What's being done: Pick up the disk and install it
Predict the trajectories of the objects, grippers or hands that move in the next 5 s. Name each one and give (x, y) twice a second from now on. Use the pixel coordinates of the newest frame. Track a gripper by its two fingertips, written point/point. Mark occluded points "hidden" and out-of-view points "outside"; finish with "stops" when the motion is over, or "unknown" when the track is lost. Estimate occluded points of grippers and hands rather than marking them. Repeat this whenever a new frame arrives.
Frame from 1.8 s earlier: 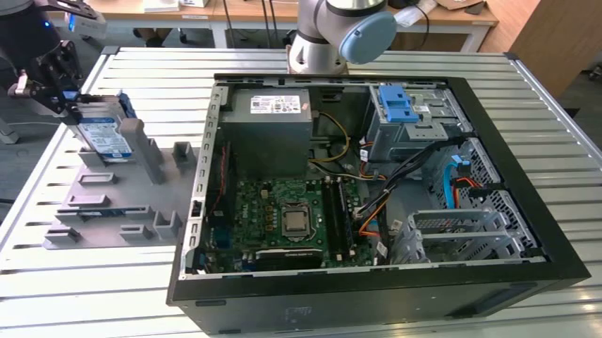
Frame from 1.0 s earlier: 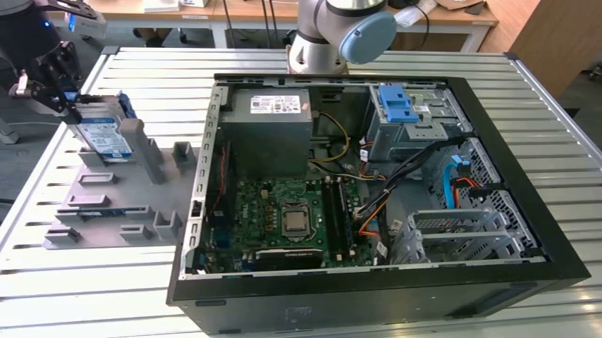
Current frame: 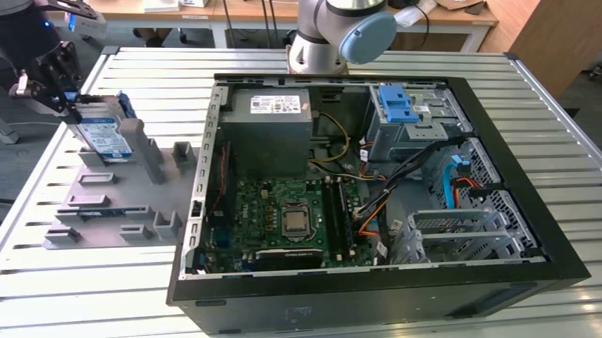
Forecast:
hard disk in blue caddy: (109, 131) (109, 130) (108, 129) (108, 129) (107, 127) (106, 126) (106, 124) (105, 123) stops
gripper: (80, 111)/(74, 123) (80, 110)/(73, 121) (79, 110)/(73, 121) (79, 109)/(72, 120) (78, 108)/(71, 119) (77, 106)/(70, 117) (76, 105)/(69, 116) (75, 103)/(68, 114) stops

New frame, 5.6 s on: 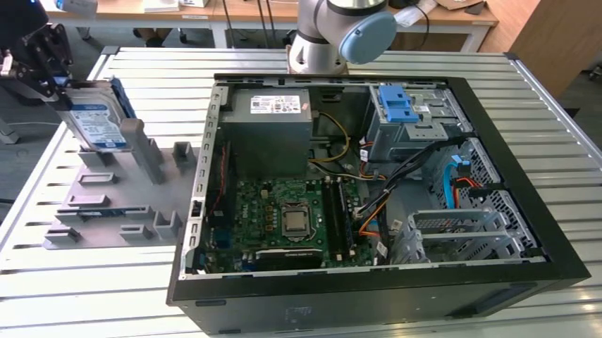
gripper: (72, 98)/(65, 109) (70, 96)/(63, 107) (69, 94)/(62, 105) (68, 93)/(61, 104) (68, 92)/(60, 103) (67, 91)/(60, 102) stops

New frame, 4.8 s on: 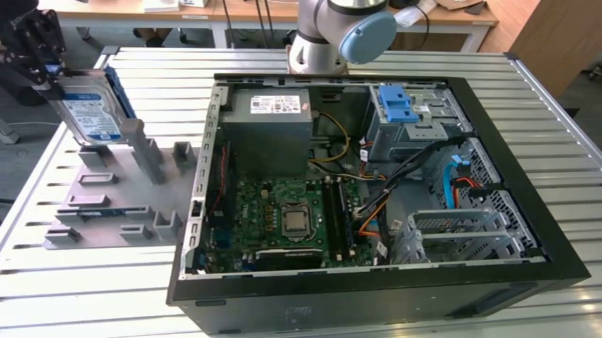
hard disk in blue caddy: (96, 108) (95, 107) (95, 106) (94, 105) (93, 104) (93, 103) (93, 102) (92, 101) stops
gripper: (65, 87)/(57, 99) (64, 86)/(56, 97) (63, 85)/(56, 96) (63, 84)/(55, 95) (62, 83)/(54, 94) (61, 82)/(53, 93) (61, 81)/(53, 92) (60, 80)/(53, 92) (59, 78)/(51, 89) stops

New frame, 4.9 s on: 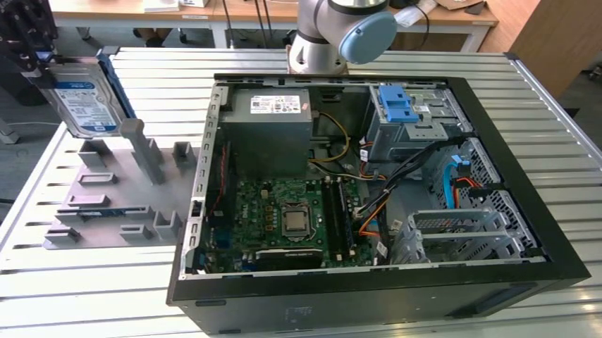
hard disk in blue caddy: (90, 98) (90, 96) (89, 95) (87, 94) (87, 93) (86, 91) (86, 89) stops
gripper: (57, 76)/(49, 87) (57, 75)/(48, 86) (56, 73)/(47, 84) (55, 72)/(46, 83) (54, 70)/(45, 81) (53, 69)/(44, 80) (52, 67)/(43, 78) stops

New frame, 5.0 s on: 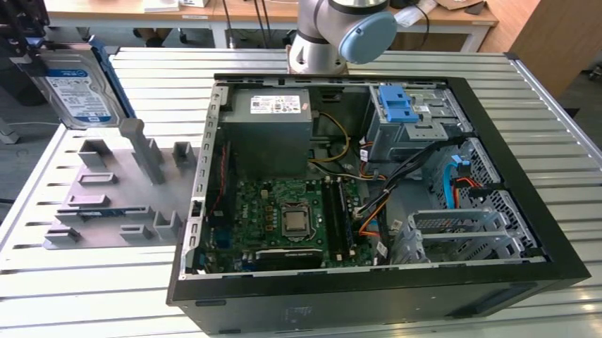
hard disk in blue caddy: (84, 86) (83, 85) (82, 83) (81, 82) (81, 81) (80, 79) (79, 78) (78, 76) (77, 74) stops
gripper: (50, 64)/(41, 75) (49, 62)/(40, 73) (47, 60)/(39, 71) (47, 59)/(37, 70) (46, 57)/(37, 68) (45, 56)/(35, 67) (43, 54)/(34, 65) (42, 52)/(33, 63) (41, 50)/(31, 61) (39, 48)/(30, 58) (38, 45)/(28, 56)

